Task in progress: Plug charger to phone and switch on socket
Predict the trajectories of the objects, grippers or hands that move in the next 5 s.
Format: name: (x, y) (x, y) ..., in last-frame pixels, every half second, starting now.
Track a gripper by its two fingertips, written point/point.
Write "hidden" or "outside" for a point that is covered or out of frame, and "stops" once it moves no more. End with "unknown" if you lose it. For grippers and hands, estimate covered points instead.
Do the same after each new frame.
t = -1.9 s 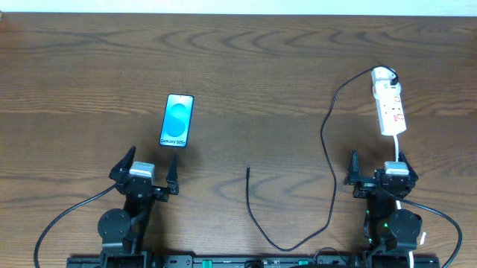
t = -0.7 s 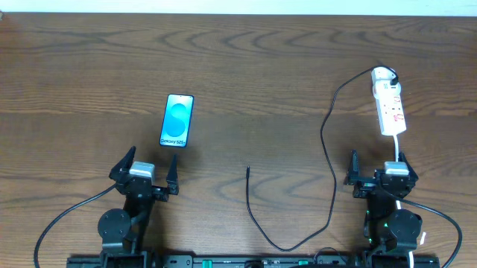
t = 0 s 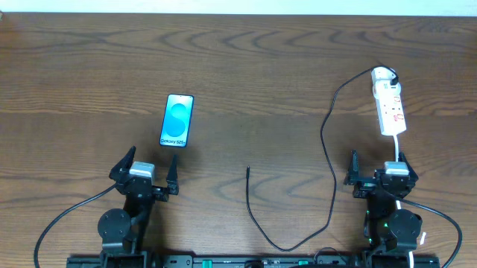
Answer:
robot's left gripper: (136, 149)/(175, 157) (136, 149)/(175, 157) (136, 149)/(175, 157) (133, 141)/(172, 149) (133, 115)/(172, 122) (133, 106)/(172, 112) (133, 100)/(171, 104) (138, 99)/(174, 101) (147, 106)/(181, 108) (157, 119)/(189, 122) (158, 120)/(189, 123)

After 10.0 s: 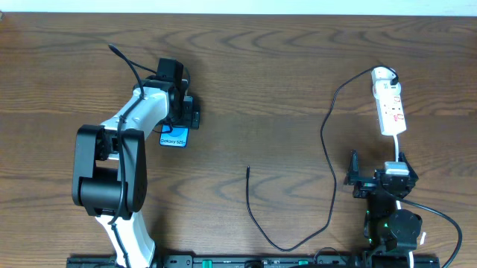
blue-screen smartphone: (177, 121) (177, 121) (178, 121) (178, 121) (178, 121) (178, 121) (178, 121) (177, 122) (176, 119) (190, 120) (220, 106)
robot's left gripper: (164, 120)/(194, 122) (164, 120)/(194, 122) (165, 120)/(192, 122) (166, 120)/(192, 122) (166, 120)/(191, 122) (167, 120)/(191, 122) (167, 120)/(190, 122) (167, 120)/(190, 122) (165, 119)/(189, 122) (174, 121)/(198, 122) (218, 112)/(234, 102)

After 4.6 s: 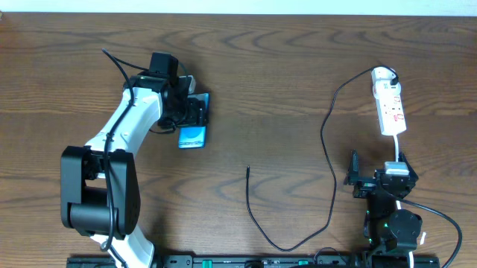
blue-screen smartphone: (194, 121) (226, 103) (238, 87) (241, 85) (243, 83) stops
robot's left gripper: (183, 122)/(206, 121) (223, 110)/(237, 96) (238, 95)/(244, 72) (241, 97)/(243, 68) (243, 98)/(243, 68) (244, 100)/(244, 70) (244, 100)/(244, 70) (244, 97)/(245, 66) (244, 96)/(245, 65) (243, 93)/(244, 63) (242, 92)/(243, 62)

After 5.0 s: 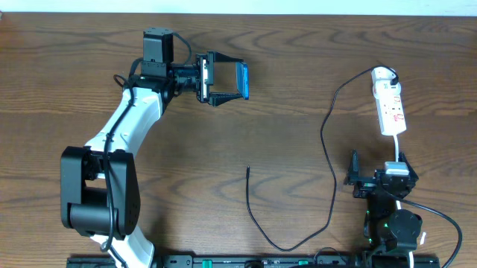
blue-screen smartphone: (242, 80) (241, 79) (236, 75) (230, 70) (224, 65) (227, 63) (230, 63) (230, 63) (233, 64) (238, 66) (251, 67)
robot's left gripper: (242, 92)/(243, 62) (242, 91)/(243, 61) (235, 84)/(237, 57) (228, 79)/(232, 54) (221, 73)/(226, 49) (228, 74)/(234, 50) (227, 72)/(234, 49) (227, 72)/(234, 49) (227, 72)/(234, 49) (236, 76)/(243, 52) (249, 79)/(256, 55)
robot's right gripper: (355, 151)/(397, 154) (355, 151)/(397, 154) (355, 151)/(397, 154) (355, 151)/(397, 154) (355, 151)/(397, 154) (348, 150)/(384, 152) (333, 125)/(368, 120) (294, 94)/(316, 80) (274, 100)/(292, 82) (256, 95)/(282, 82) (256, 90)/(285, 79)

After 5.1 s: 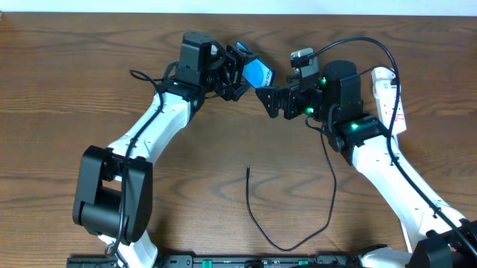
blue-screen smartphone: (253, 68) (258, 70) (271, 71) (273, 73) (272, 73) (272, 74) (271, 75) (276, 73) (289, 68) (287, 62) (269, 58)
robot's left gripper: (252, 80)/(259, 55) (257, 82)/(263, 57) (269, 84)/(276, 60) (270, 85)/(277, 60) (270, 85)/(277, 61) (270, 85)/(277, 61) (270, 85)/(277, 61) (269, 87)/(277, 56) (249, 80)/(254, 48) (230, 74)/(232, 39) (227, 64)/(231, 31)
robot's right gripper: (257, 90)/(284, 79) (255, 89)/(281, 80) (258, 87)/(281, 80) (264, 85)/(277, 81) (266, 84)/(274, 82) (271, 82)/(274, 82) (274, 82)/(274, 82) (275, 81)/(275, 81) (293, 74)/(293, 74) (290, 70)/(290, 70) (272, 63)/(272, 63)

